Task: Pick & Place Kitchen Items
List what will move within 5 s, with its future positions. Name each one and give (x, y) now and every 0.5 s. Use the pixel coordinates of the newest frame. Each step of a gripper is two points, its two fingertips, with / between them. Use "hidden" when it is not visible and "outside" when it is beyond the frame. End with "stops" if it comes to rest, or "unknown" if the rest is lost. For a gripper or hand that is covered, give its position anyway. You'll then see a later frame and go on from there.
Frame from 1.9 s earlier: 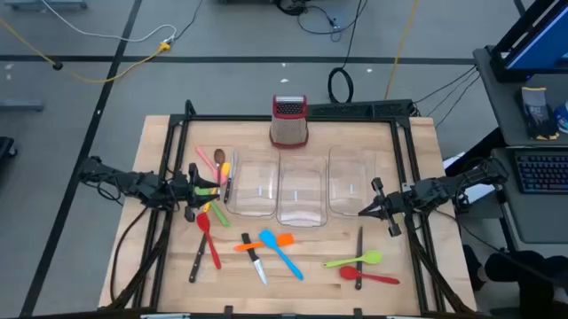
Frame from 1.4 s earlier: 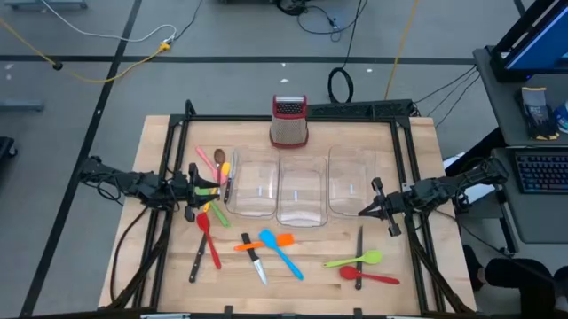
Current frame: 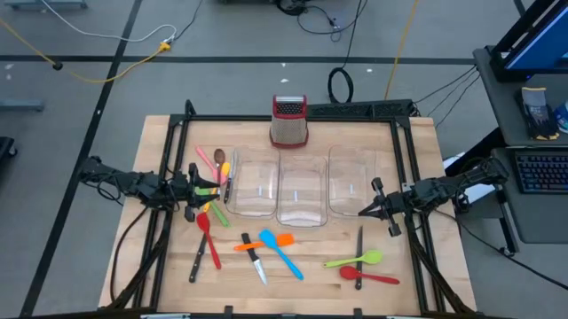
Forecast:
robot's left gripper: (221, 186)/(220, 196) (221, 186)/(220, 196) (221, 186)/(220, 196) (221, 186)/(220, 196) (221, 186)/(220, 196) (221, 186)/(220, 196) (221, 186)/(220, 196) (221, 186)/(220, 196) (220, 186)/(220, 195) (221, 185)/(220, 194) (213, 170)/(215, 176)

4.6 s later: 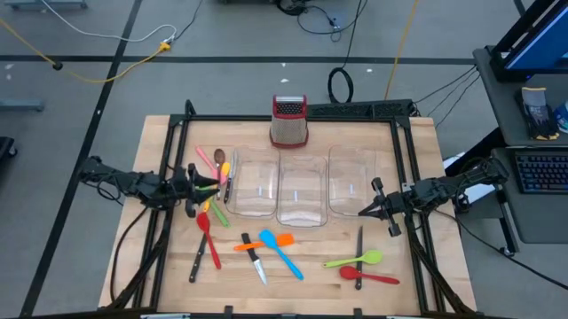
robot's left gripper: (220, 181)/(220, 189) (211, 168)/(214, 174) (202, 180)/(209, 184) (204, 178)/(211, 182) (206, 177)/(213, 181) (205, 176)/(218, 183) (208, 176)/(221, 183) (208, 178)/(221, 184) (206, 181)/(217, 186) (210, 179)/(212, 180) (205, 174)/(206, 174)

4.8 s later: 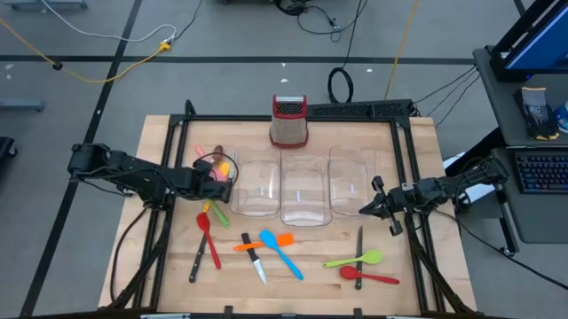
brown wooden spoon: (216, 171) (232, 171) (247, 171) (262, 174) (274, 186) (286, 198) (281, 204) (276, 199) (276, 192) stops
robot's left gripper: (204, 177)/(206, 178) (207, 165)/(208, 165) (230, 169)/(231, 170) (258, 183)/(258, 184) (269, 193)/(270, 194) (270, 209)/(270, 210) (269, 210)/(269, 211) (264, 199)/(265, 201) (263, 193)/(264, 195) stops
robot's right gripper: (359, 213)/(359, 212) (360, 212)/(359, 212) (361, 211)/(360, 211) (359, 212)/(358, 212) (346, 226)/(346, 225) (324, 234)/(324, 234) (322, 235)/(322, 234) (322, 234)/(322, 234) (315, 212)/(315, 212) (313, 193)/(313, 192) (313, 191)/(313, 191)

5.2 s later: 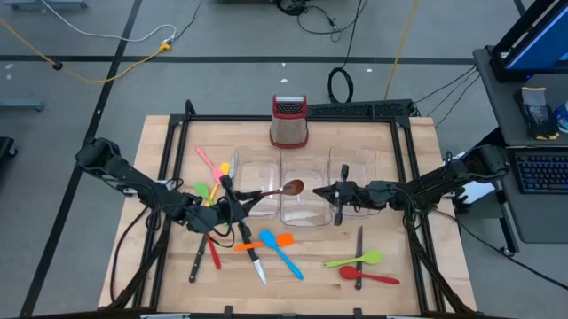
brown wooden spoon: (276, 191) (276, 191) (276, 191) (281, 192) (298, 187) (309, 184) (311, 186) (311, 187) (311, 189) (311, 189) (312, 183)
robot's left gripper: (263, 193)/(264, 195) (263, 193)/(264, 195) (263, 193)/(264, 195) (268, 195)/(269, 197) (288, 191)/(289, 192) (298, 190)/(298, 192) (300, 193)/(300, 195) (300, 193)/(301, 195) (301, 195)/(301, 197) (298, 192)/(301, 200) (291, 183)/(297, 195)
robot's right gripper: (313, 191)/(313, 191) (312, 198)/(312, 198) (312, 204)/(312, 203) (310, 197)/(310, 197) (304, 201)/(304, 192) (302, 198)/(303, 183) (298, 196)/(300, 180) (297, 194)/(298, 187) (297, 193)/(298, 190) (297, 191)/(297, 189) (298, 184)/(298, 182)

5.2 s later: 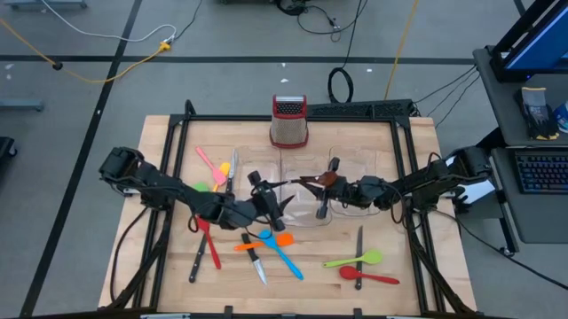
brown wooden spoon: (313, 180) (329, 176) (344, 173) (357, 171) (355, 178) (354, 184) (354, 184) (354, 183) (354, 182) (349, 186) (348, 190)
robot's right gripper: (299, 180)/(300, 178) (313, 182)/(314, 180) (345, 184)/(345, 182) (348, 183)/(349, 182) (349, 193)/(349, 192) (349, 195)/(350, 195) (346, 191)/(347, 191) (353, 189)/(353, 189) (350, 190)/(351, 190) (347, 197)/(348, 196) (347, 199)/(348, 198)

